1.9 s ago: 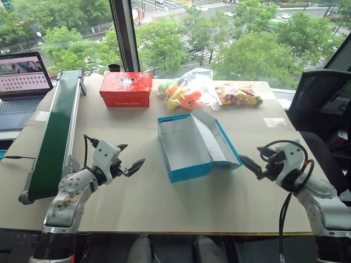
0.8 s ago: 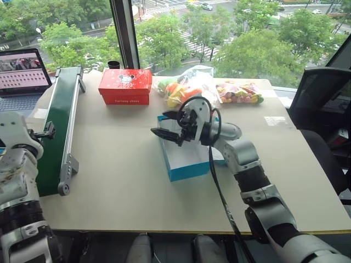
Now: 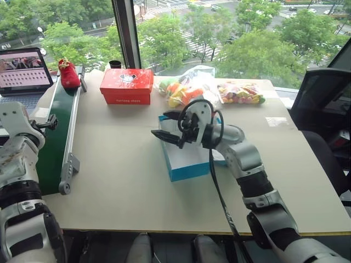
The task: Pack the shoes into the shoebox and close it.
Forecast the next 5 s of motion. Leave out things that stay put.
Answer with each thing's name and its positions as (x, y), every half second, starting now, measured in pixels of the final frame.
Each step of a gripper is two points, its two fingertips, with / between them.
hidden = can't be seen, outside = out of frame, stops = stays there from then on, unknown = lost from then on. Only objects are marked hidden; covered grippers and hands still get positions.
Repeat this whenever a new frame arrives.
red shoe with yellow laces: (69, 76) (66, 89) (60, 103) (48, 110) (36, 115) (120, 78) (170, 79) (183, 82) (184, 81) (183, 81) (182, 100)
left gripper: (54, 115)/(25, 112) (63, 110)/(36, 108) (65, 111)/(45, 108) (55, 114)/(38, 112) (43, 118)/(29, 115) (120, 82)/(110, 82) (168, 83)/(159, 83) (180, 86)/(171, 86) (182, 86)/(172, 86) (174, 98)/(157, 93) (161, 120)/(142, 107)
right gripper: (151, 131)/(163, 113) (160, 133)/(173, 116) (161, 131)/(174, 114) (161, 130)/(174, 113) (162, 129)/(175, 112) (182, 81)/(190, 78) (185, 72)/(193, 70) (185, 76)/(193, 75) (187, 79)/(194, 78) (187, 80)/(194, 77) (187, 98)/(193, 95)

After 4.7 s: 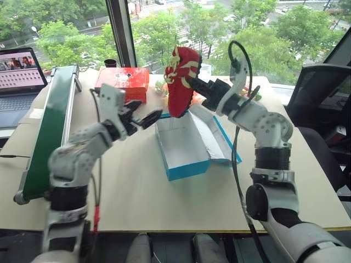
red shoe with yellow laces: (182, 81) (183, 112) (183, 143) (186, 143) (188, 143) (189, 143) (190, 143) (191, 144) (191, 143) (189, 143) (188, 142)
red shoe with yellow laces: hidden hidden (56, 59) (58, 70) (58, 86) (58, 100) (59, 111) (61, 123) (95, 104) (134, 86) (166, 72)
left gripper: (162, 110)/(142, 100) (160, 126)/(142, 112) (157, 142)/(143, 124) (125, 139)/(104, 127) (84, 134)/(56, 129) (64, 133)/(36, 131) (66, 134)/(42, 131) (69, 134)/(48, 131) (104, 114)/(86, 112) (143, 98)/(125, 96) (175, 86)/(157, 84)
right gripper: (188, 80)/(194, 77) (187, 110)/(193, 107) (186, 140)/(191, 136) (172, 136)/(180, 124) (153, 130)/(162, 112) (146, 141)/(155, 122) (148, 144)/(157, 126) (149, 148)/(159, 131) (156, 117)/(167, 109) (169, 94)/(179, 91) (180, 76)/(188, 75)

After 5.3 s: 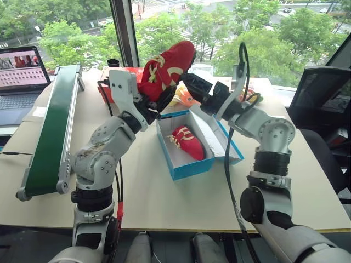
red shoe with yellow laces: (166, 71) (167, 82) (168, 78) (172, 83) (177, 89) (182, 116) (183, 143) (181, 153) stops
left gripper: (175, 85)/(158, 83) (177, 95)/(160, 90) (177, 91)/(160, 88) (170, 99)/(151, 91) (164, 106)/(143, 95) (152, 129)/(134, 115) (151, 137)/(133, 122) (152, 142)/(135, 126) (155, 148)/(143, 129) (158, 152)/(151, 129) (154, 147)/(146, 124)
right gripper: (181, 75)/(189, 75) (185, 65)/(193, 65) (184, 68)/(192, 68) (184, 73)/(192, 73) (185, 79)/(191, 77) (186, 108)/(191, 104) (183, 137)/(188, 132) (176, 148)/(184, 138) (195, 144)/(204, 133) (225, 153)/(233, 148) (237, 139)/(243, 136)

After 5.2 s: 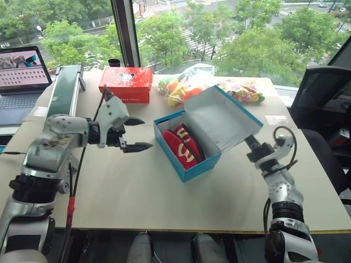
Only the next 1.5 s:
blue shoebox with hinged lid: (195, 140) (191, 141) (186, 145) (186, 147)
right gripper: (241, 133)/(247, 131) (218, 132)/(224, 128) (184, 135)/(191, 131) (172, 139)/(179, 133)

